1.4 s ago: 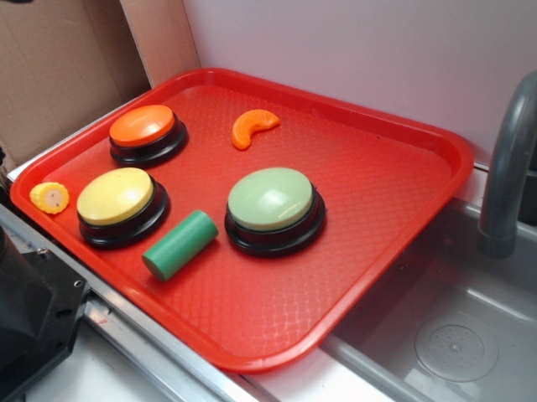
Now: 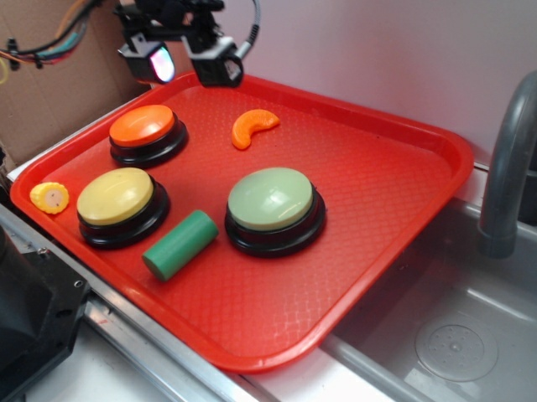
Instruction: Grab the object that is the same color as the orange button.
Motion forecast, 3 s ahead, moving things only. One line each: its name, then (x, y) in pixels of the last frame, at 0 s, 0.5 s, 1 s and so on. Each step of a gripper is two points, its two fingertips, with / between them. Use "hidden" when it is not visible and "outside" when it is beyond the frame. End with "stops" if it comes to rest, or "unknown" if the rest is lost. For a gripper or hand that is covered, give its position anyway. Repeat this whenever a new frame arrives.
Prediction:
robot's right gripper: (167, 84)/(221, 86) (209, 109)/(262, 110) (224, 124)/(275, 123) (227, 132)/(277, 130) (228, 135)/(276, 135) (231, 134)/(280, 137) (241, 137)/(277, 139)

